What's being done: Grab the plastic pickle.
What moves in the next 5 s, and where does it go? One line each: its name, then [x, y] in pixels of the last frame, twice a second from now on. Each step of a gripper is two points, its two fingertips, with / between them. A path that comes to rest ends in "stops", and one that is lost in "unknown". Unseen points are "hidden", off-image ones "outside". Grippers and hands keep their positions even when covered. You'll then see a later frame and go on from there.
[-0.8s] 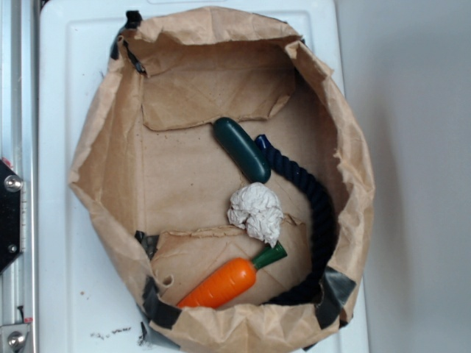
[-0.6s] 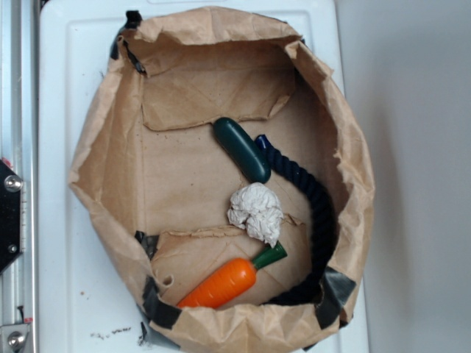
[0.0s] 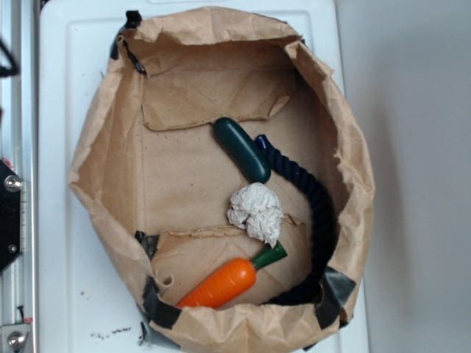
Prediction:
dark green plastic pickle: [241, 149] [241, 149] hidden hidden hidden hidden hidden hidden hidden hidden [263, 110]
black robot gripper: outside [71, 211]/[128, 92] [188, 217]/[235, 129] [203, 212]/[252, 131] [218, 201]/[266, 131] [218, 185]/[266, 131] [217, 168]/[258, 136] [217, 164]/[247, 140] [193, 177]/[219, 144] [218, 163]/[235, 121] [254, 137]/[259, 89]

